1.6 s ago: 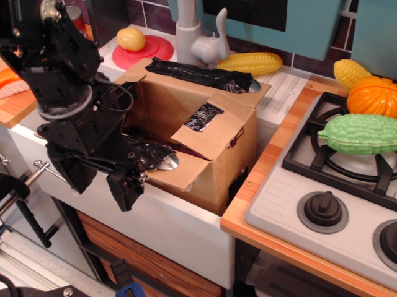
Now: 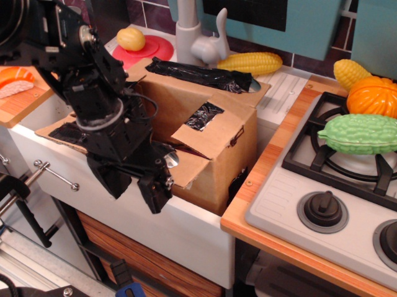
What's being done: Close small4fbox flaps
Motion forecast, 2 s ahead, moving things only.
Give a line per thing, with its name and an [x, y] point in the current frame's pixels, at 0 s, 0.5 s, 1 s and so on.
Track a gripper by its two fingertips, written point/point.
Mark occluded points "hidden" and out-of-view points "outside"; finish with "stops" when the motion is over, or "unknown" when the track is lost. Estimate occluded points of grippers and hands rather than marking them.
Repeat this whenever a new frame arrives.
black robot gripper: [117, 196]/[156, 211] [117, 161]/[157, 180] [128, 127]/[168, 148] [158, 96]/[194, 115] [165, 99]/[196, 119]

